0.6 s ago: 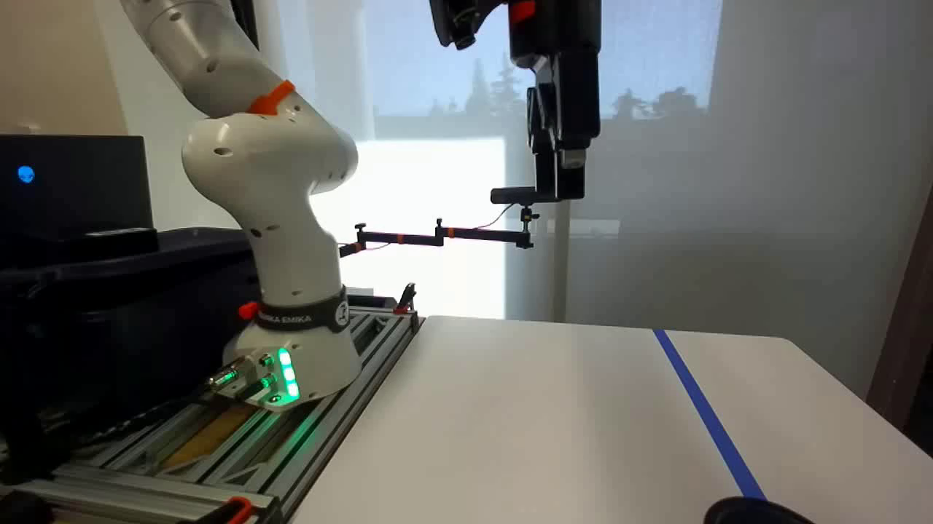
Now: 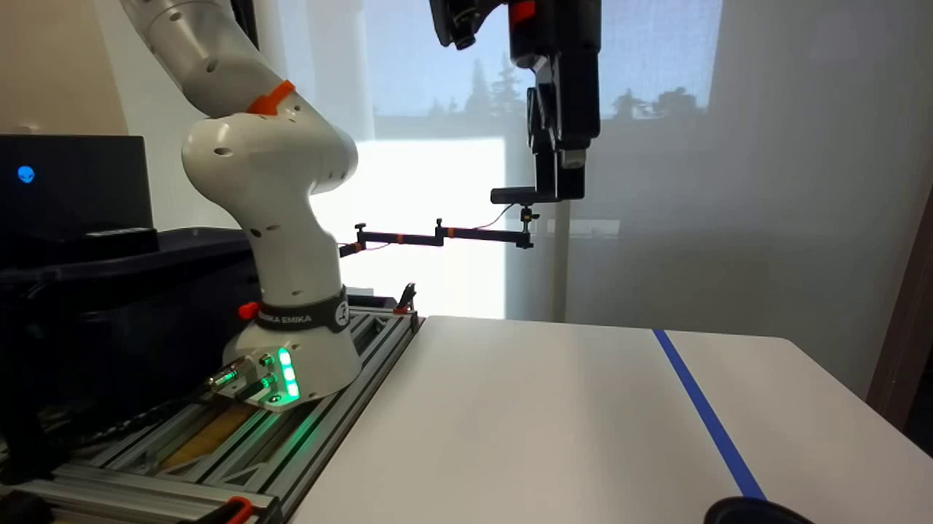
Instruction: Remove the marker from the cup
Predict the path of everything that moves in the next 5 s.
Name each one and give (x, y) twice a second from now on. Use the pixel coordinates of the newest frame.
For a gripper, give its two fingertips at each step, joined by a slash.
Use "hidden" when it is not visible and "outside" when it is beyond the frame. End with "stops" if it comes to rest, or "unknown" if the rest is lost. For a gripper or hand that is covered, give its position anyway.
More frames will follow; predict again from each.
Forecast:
gripper: (569, 200)/(546, 194) (610, 246)/(593, 232) (643, 308)/(648, 282) (680, 348)/(711, 314) (738, 403)/(789, 364) (786, 468)/(858, 429) (788, 514)/(870, 481) outside outside outside outside

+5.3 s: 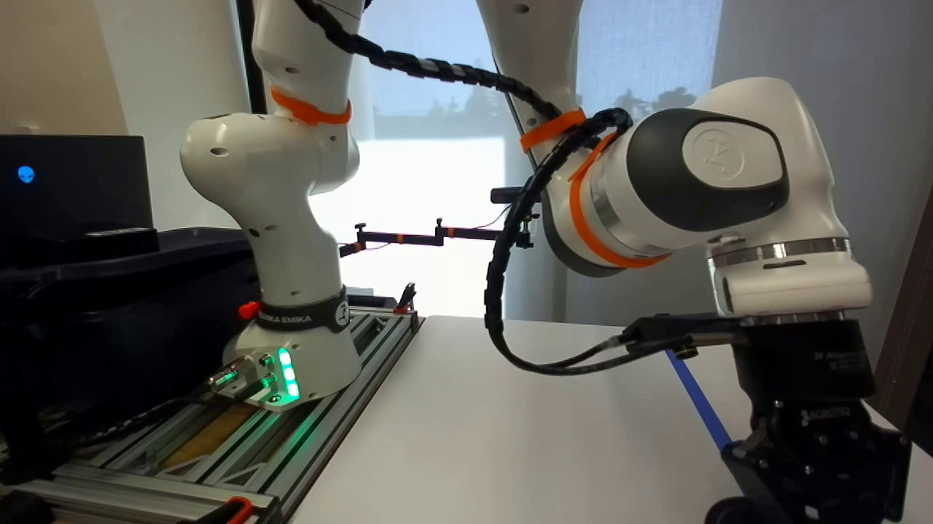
brown Expo marker: hidden hidden (835, 442) (740, 414) (655, 408) (593, 449) (560, 478) (554, 493) stops
gripper: outside outside/(923, 520) (886, 430)/(906, 421) (773, 385)/(786, 378) (695, 397)/(702, 390) (633, 443)/(636, 434) (603, 486)/(606, 475) (600, 508)/(602, 495) (614, 488)/(611, 449) (609, 435)/(611, 394) (566, 367)/(579, 339)

